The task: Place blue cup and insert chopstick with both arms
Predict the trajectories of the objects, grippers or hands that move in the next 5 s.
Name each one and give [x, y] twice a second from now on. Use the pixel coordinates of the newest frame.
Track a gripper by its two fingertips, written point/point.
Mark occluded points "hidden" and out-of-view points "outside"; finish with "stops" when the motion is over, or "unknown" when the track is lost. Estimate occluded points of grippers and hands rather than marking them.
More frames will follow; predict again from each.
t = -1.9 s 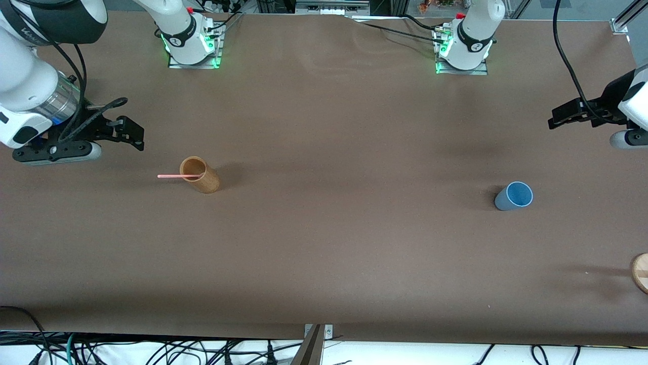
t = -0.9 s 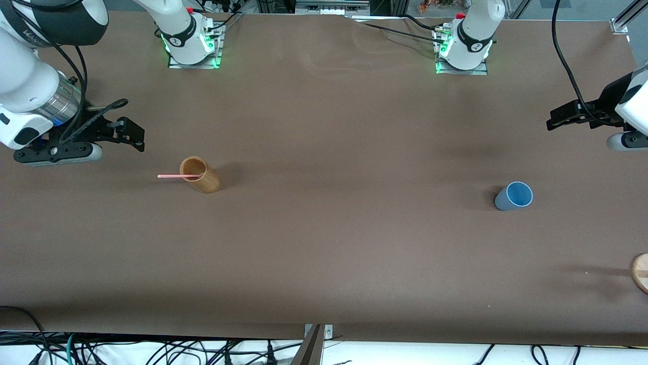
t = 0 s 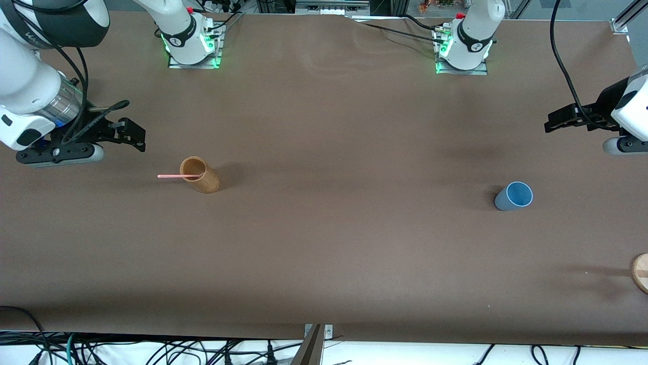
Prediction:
blue cup: [514, 196] [514, 196] [514, 196] [514, 196] [514, 196] [514, 196] [514, 196] [514, 196] [513, 200] [497, 204] hidden
pink chopstick: [181, 176] [181, 176] [181, 176] [181, 176] [181, 176] [181, 176] [181, 176] [181, 176] [181, 176] [173, 174] [162, 162]
robot's left gripper: [547, 128]/[586, 126] [535, 142]/[572, 140] [516, 172]/[549, 171] [507, 181]/[539, 180] [501, 191]/[531, 191] [493, 198]/[521, 198] [490, 198]/[517, 199] [496, 199]/[508, 199] [501, 201]/[503, 201] [483, 204]/[485, 204] [421, 194]/[423, 193]
robot's right gripper: [103, 153]/[142, 149] [104, 153]/[143, 149] [109, 156]/[147, 153] [129, 174]/[163, 171] [140, 184]/[171, 182] [148, 185]/[178, 184] [157, 187]/[180, 186] [172, 188]/[175, 188] [175, 189]/[176, 189] [160, 183]/[161, 183] [142, 168]/[143, 168]

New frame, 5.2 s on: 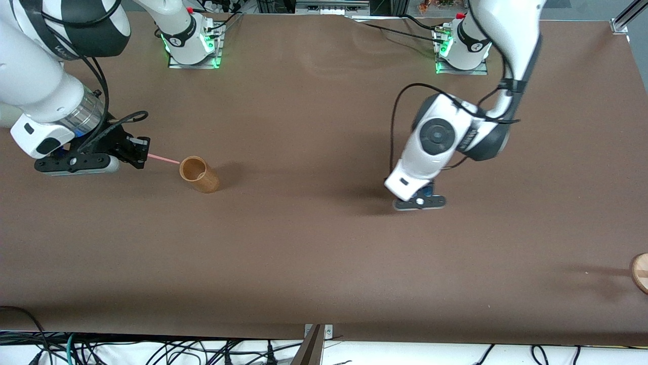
pink chopstick: [159, 158] [194, 163] [218, 171] [240, 179] [265, 185] [297, 183] [325, 176] [330, 176] stops
robot's left gripper: [400, 191]/[402, 191] [345, 187]/[347, 187] [329, 185]/[332, 185] [319, 188]/[339, 184] [320, 180]/[348, 173] [383, 186]/[417, 181] [473, 178]/[511, 175] [544, 161]/[584, 161] [545, 127]/[586, 127] [532, 121]/[572, 122] [533, 123]/[572, 123]
robot's right gripper: [142, 166]/[143, 166] [186, 172]/[188, 172] [211, 181]/[212, 181] [230, 186]/[231, 186] [249, 190]/[250, 190] [285, 188]/[287, 188] [313, 178]/[314, 178] [320, 176]/[321, 176] [321, 178]/[322, 178] [316, 178]/[330, 179] [288, 179]/[321, 182]

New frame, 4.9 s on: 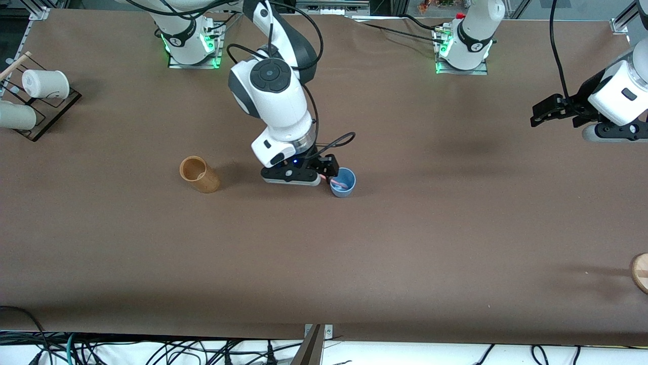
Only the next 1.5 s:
robot's right gripper: [295, 179]/[327, 181] [230, 181]/[266, 180] [118, 138]/[157, 133] [89, 130]/[129, 125]

